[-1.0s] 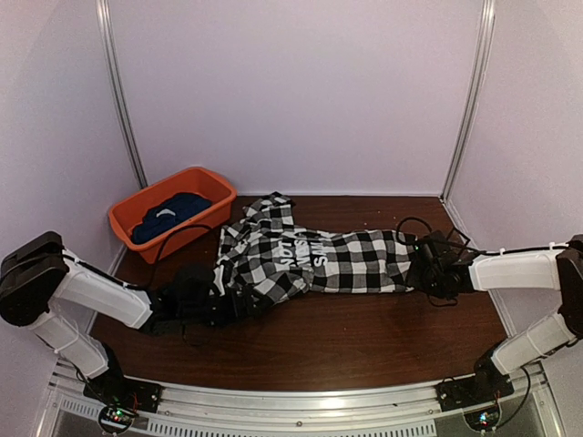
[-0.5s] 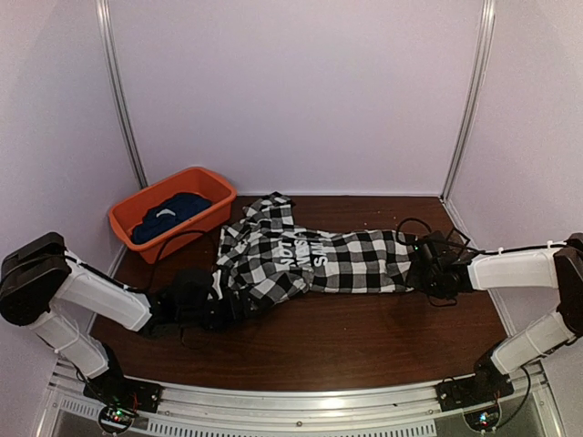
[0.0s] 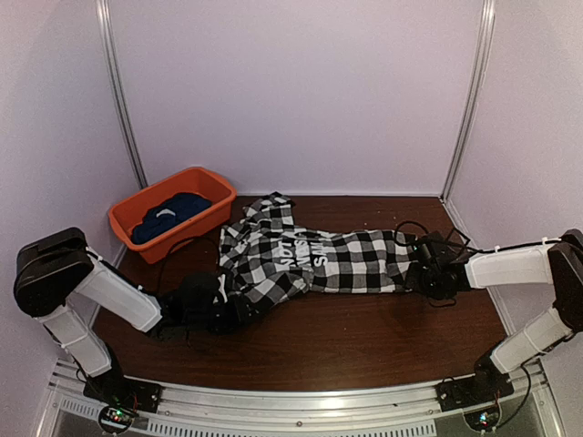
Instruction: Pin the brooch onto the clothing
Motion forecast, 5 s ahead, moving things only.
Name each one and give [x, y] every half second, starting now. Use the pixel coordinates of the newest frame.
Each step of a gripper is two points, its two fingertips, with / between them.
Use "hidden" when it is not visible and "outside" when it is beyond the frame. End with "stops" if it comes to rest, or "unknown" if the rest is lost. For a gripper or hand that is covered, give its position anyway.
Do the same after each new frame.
left gripper: [261, 314]/[256, 305] [255, 314]/[251, 307] [242, 305]/[239, 299] [229, 299]/[227, 293] [228, 302]/[227, 293] [252, 275]/[255, 264] [300, 279]/[298, 273] [301, 292]/[296, 283] [297, 299]/[292, 288] [297, 293]/[293, 285] [292, 282]/[290, 272]
right gripper: [404, 288]/[406, 277] [405, 286]/[407, 280] [406, 284]/[408, 279] [407, 283]/[409, 277] [409, 280]/[411, 273] [404, 264]/[408, 254] [381, 272]/[384, 266] [376, 275]/[379, 269] [381, 268]/[384, 262] [388, 260]/[390, 252] [396, 248]/[396, 238]

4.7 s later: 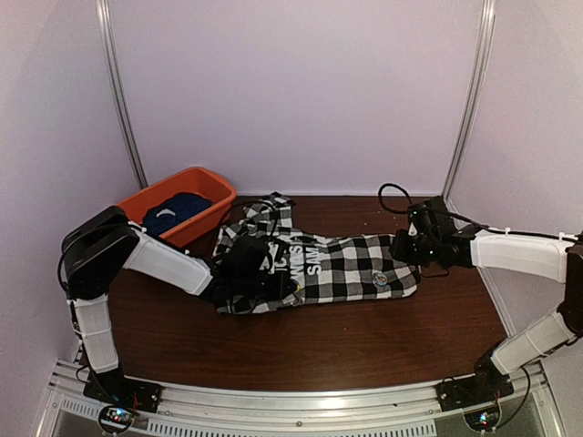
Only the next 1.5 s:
left gripper: [297, 290]/[293, 283] [287, 273]/[286, 261] [215, 265]/[216, 246] [184, 273]/[185, 254]
right gripper: [392, 256]/[393, 247] [400, 241]/[400, 230] [433, 246]/[428, 227] [465, 254]/[457, 226]

